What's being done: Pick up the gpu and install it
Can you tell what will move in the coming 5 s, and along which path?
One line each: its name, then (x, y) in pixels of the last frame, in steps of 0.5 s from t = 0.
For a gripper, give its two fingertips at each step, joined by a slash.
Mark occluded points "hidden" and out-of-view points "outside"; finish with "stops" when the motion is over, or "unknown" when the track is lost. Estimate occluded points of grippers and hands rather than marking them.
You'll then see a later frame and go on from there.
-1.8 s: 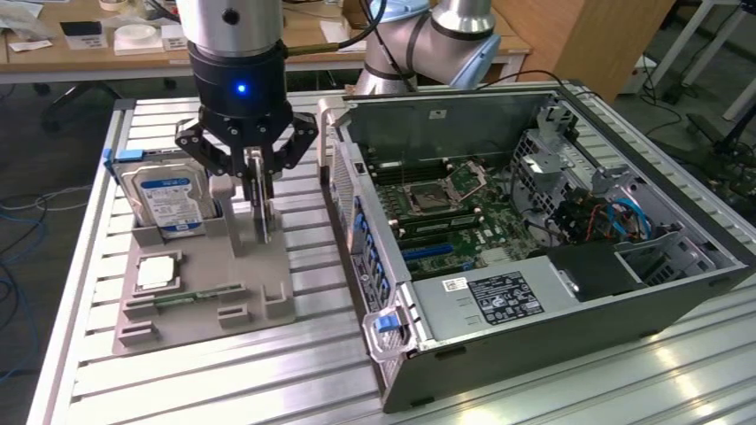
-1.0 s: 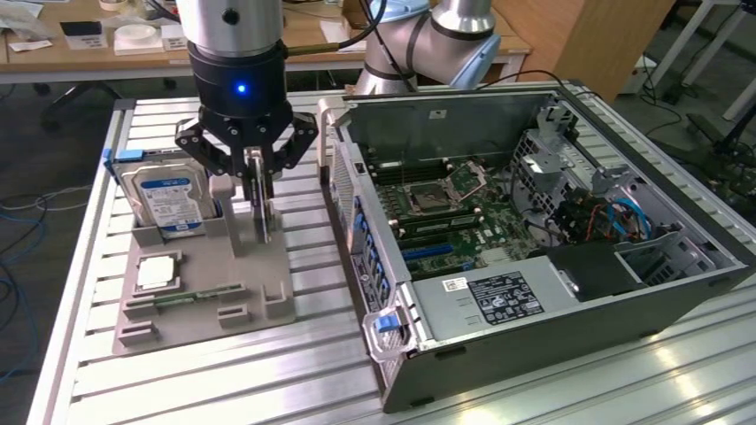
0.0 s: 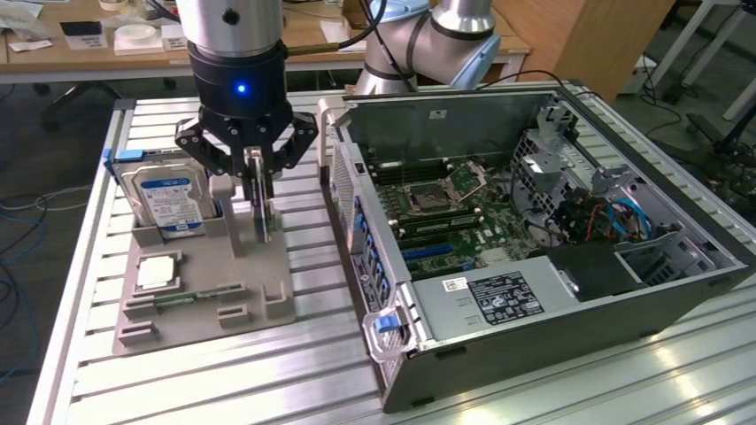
graphics card: (259, 198) (258, 196) (257, 187) (255, 174) (253, 159) (251, 145) (248, 131) (249, 123) (276, 120) (301, 119) (325, 118)
gripper: (267, 194)/(250, 196) (267, 193)/(250, 194) (265, 182)/(248, 184) (264, 168)/(246, 170) (261, 151)/(243, 153) (259, 134)/(240, 135) (258, 125)/(239, 126) (262, 125)/(242, 126) (284, 124)/(266, 125) (307, 123)/(289, 124) (329, 122)/(312, 123)

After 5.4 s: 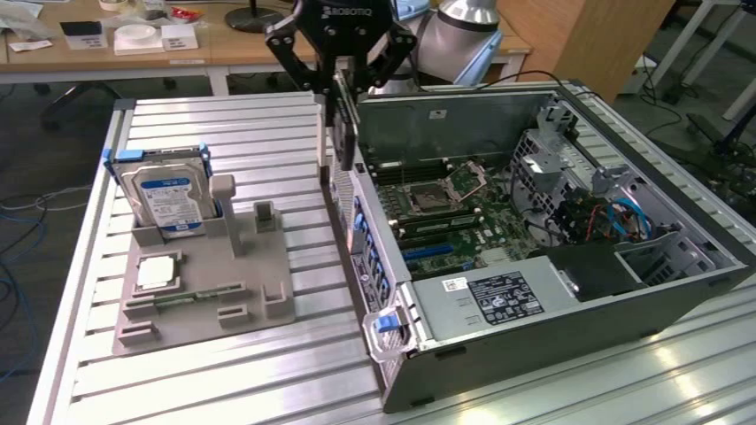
graphics card: (344, 117) (364, 116) (386, 116) (408, 116) (430, 116) (448, 116) (464, 116) (477, 115) (490, 115) stops
gripper: (346, 121)/(329, 122) (367, 120)/(350, 121) (387, 120)/(371, 121) (406, 120)/(391, 121) (425, 120)/(410, 121) (443, 120)/(428, 121) (460, 120)/(446, 121) (477, 119)/(463, 120) (493, 118)/(480, 119) stops

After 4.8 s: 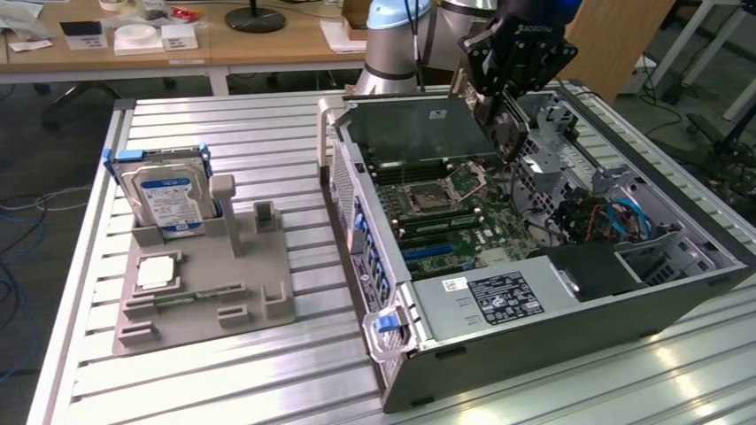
graphics card: (495, 114) (495, 114) (495, 114) (493, 114) (491, 114) (489, 114) (487, 113) (485, 113) (483, 113) (482, 114) (480, 118)

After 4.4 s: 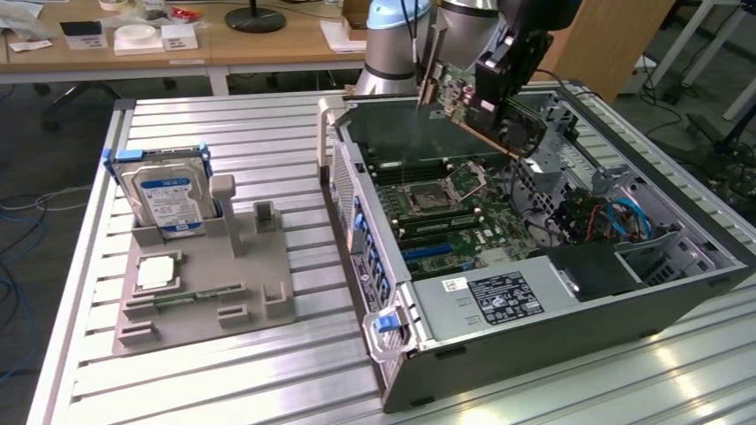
graphics card: (482, 113) (480, 117) (478, 121) (476, 125) (474, 129) (473, 133) (472, 136) (471, 140) (471, 143) (471, 146) (471, 150)
gripper: (492, 119)/(485, 124) (490, 122)/(484, 128) (489, 125)/(484, 132) (487, 131)/(483, 138) (484, 138)/(481, 146) (482, 142)/(480, 151) (480, 145)/(480, 154) (482, 146)/(482, 155) (483, 147)/(485, 156) (482, 148)/(485, 157) (480, 152)/(484, 161)

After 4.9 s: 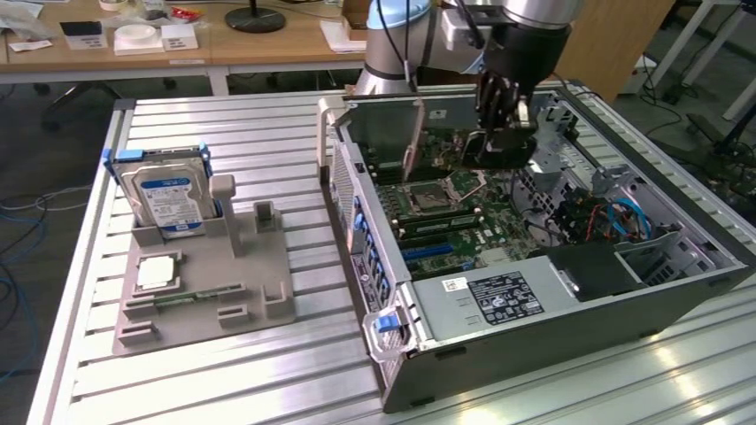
graphics card: (471, 149) (470, 154) (468, 159) (466, 164) (464, 169) (462, 177) (459, 184) (456, 191) (454, 198) (452, 204) (450, 209)
gripper: (480, 151)/(484, 160) (478, 156)/(482, 165) (475, 162)/(481, 171) (473, 166)/(479, 175) (471, 170)/(476, 180) (466, 176)/(471, 185) (467, 185)/(472, 194) (461, 190)/(465, 200) (462, 197)/(467, 207) (458, 201)/(463, 212) (458, 209)/(462, 219)

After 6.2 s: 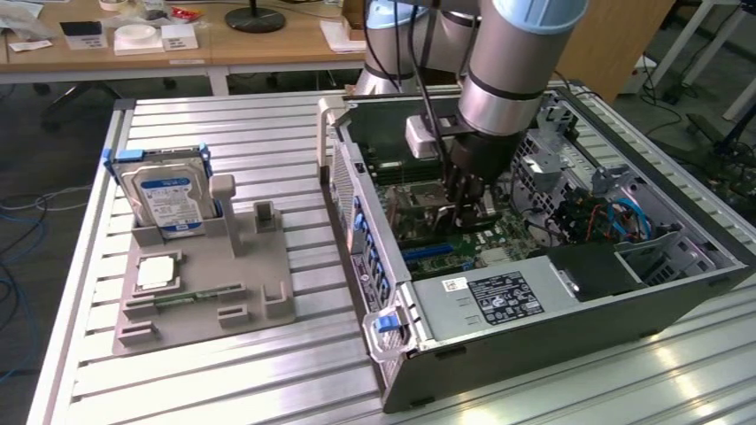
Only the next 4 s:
graphics card: (443, 221) (441, 224) (439, 228) (436, 231) (433, 233) (431, 234) stops
gripper: (450, 221)/(455, 231) (448, 226)/(452, 237) (445, 229)/(450, 239) (443, 230)/(448, 240) (442, 232)/(447, 242) stops

